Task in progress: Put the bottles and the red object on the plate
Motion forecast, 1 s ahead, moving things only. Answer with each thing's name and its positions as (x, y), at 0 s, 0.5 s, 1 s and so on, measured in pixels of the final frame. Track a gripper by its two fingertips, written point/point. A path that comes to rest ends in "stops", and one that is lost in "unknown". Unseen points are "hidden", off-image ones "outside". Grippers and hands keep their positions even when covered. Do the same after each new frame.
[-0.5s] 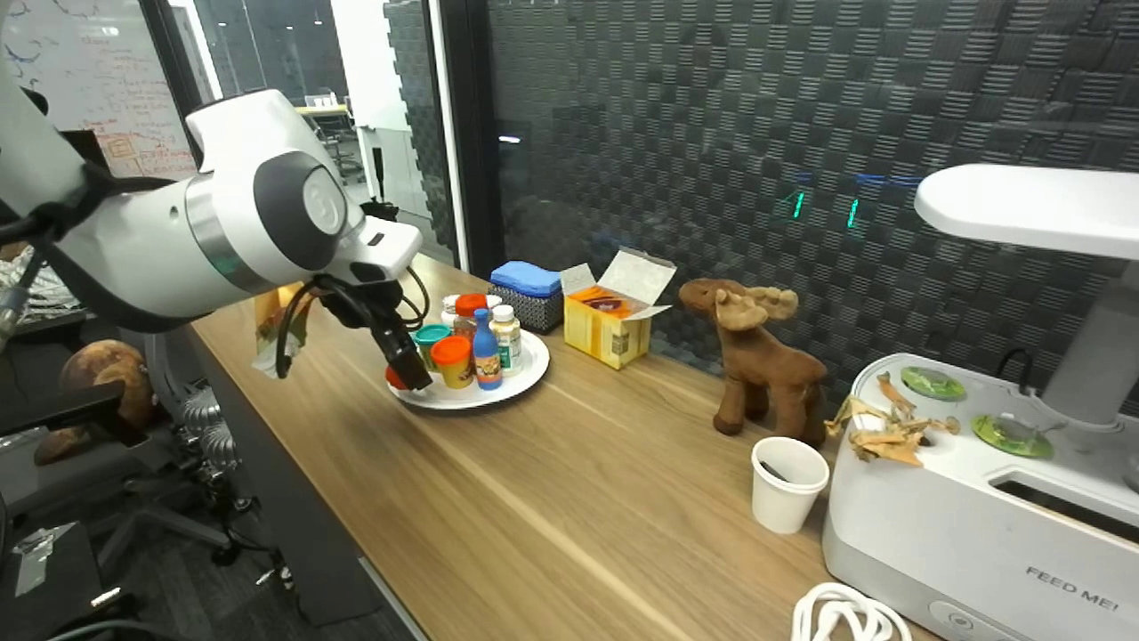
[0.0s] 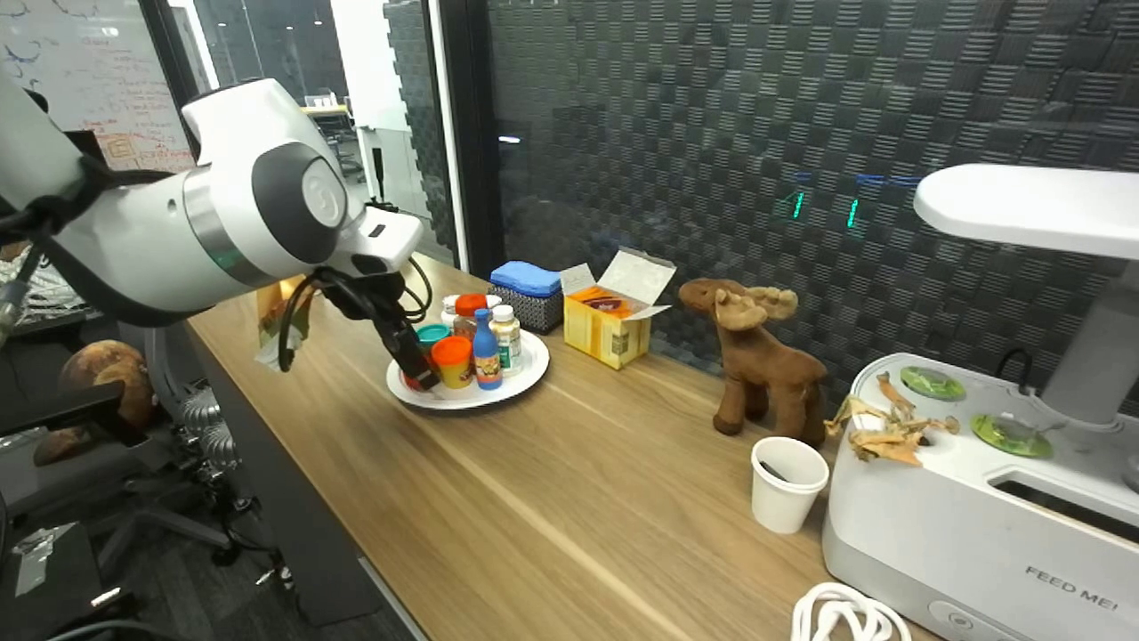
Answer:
gripper: (430, 381)/(411, 345) (411, 394)/(400, 355) (321, 354)/(317, 331)

